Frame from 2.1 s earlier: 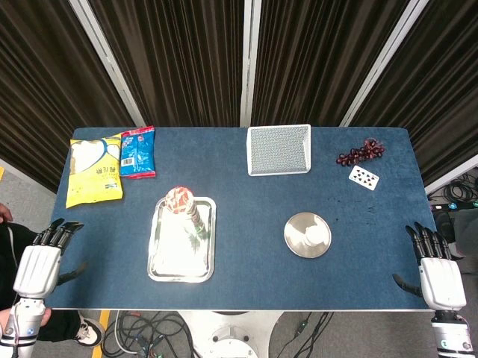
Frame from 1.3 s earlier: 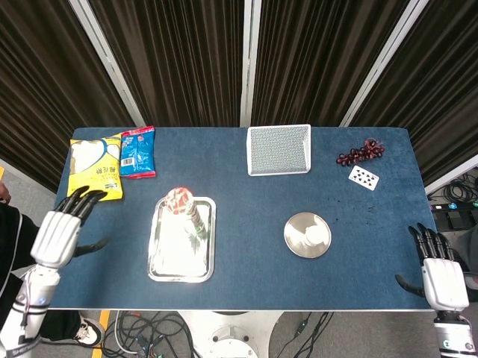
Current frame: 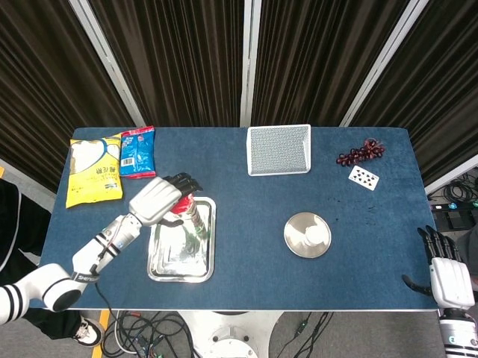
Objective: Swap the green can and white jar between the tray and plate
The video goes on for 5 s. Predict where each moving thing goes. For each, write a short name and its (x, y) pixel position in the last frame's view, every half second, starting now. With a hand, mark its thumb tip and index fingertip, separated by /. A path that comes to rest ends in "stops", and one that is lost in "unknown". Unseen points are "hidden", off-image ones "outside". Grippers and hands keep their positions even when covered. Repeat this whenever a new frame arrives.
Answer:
green can with red lid: (187, 211) (193, 209) (227, 195) (238, 191) stops
small white jar: (314, 236) (314, 236) (314, 236) (314, 236) (314, 236) (314, 236) (314, 236) (314, 236) (313, 235) (294, 238) (252, 247)
left robot hand: (182, 222)/(202, 189) (191, 215)/(205, 192) (224, 201)/(240, 181) (238, 199)/(255, 177) (228, 200)/(253, 169) (169, 210)/(185, 168) (96, 247)/(93, 205) (80, 265)/(72, 223) (77, 268)/(68, 226) (74, 269)/(66, 228) (72, 272)/(62, 231)
right robot hand: (403, 275)/(417, 228) (404, 275)/(420, 228) (407, 275)/(424, 229) (411, 275)/(429, 229) (407, 275)/(424, 229) (386, 268)/(394, 222) (346, 255)/(340, 210) (323, 252)/(311, 215) (315, 248)/(306, 220) (296, 249)/(286, 225) (258, 256)/(242, 234)

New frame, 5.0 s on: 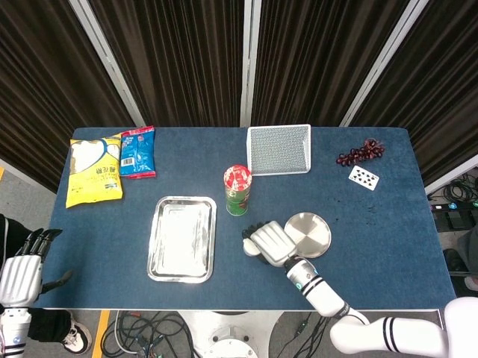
green can with red lid: (238, 190) (238, 190) (238, 190) (238, 190) (238, 191) (239, 193) (271, 191) (306, 208) (317, 221) stops
left robot hand: (72, 271)/(62, 230) (69, 273)/(60, 231) (72, 272)/(63, 231) (72, 272)/(64, 232) (69, 274)/(61, 233) (69, 273)/(61, 233) (74, 272)/(66, 232) (80, 272)/(73, 231) (82, 273)/(76, 231) (92, 271)/(88, 230) (128, 266)/(132, 225)
right robot hand: (258, 256)/(243, 234) (255, 265)/(228, 229) (252, 240)/(224, 198) (252, 208)/(225, 160) (239, 203)/(214, 161) (243, 199)/(227, 167) (276, 200)/(263, 168) (314, 218)/(305, 186) (324, 233)/(315, 196) (334, 237)/(327, 186) (370, 237)/(379, 181)

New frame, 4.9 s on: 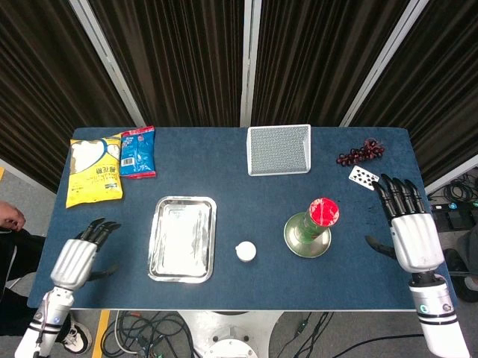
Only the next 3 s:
small white jar: (246, 251) (246, 251) (246, 251) (246, 251) (245, 251) (239, 251) (206, 243)
left robot hand: (118, 266)/(120, 225) (192, 263)/(209, 227) (226, 271)/(252, 243) (233, 267)/(259, 246) (236, 264)/(258, 248) (235, 263)/(252, 247) (204, 254)/(218, 235)
right robot hand: (366, 236)/(373, 181) (400, 238)/(420, 182) (418, 236)/(447, 181) (429, 237)/(464, 181) (431, 238)/(467, 182) (431, 238)/(467, 183) (424, 238)/(456, 183)

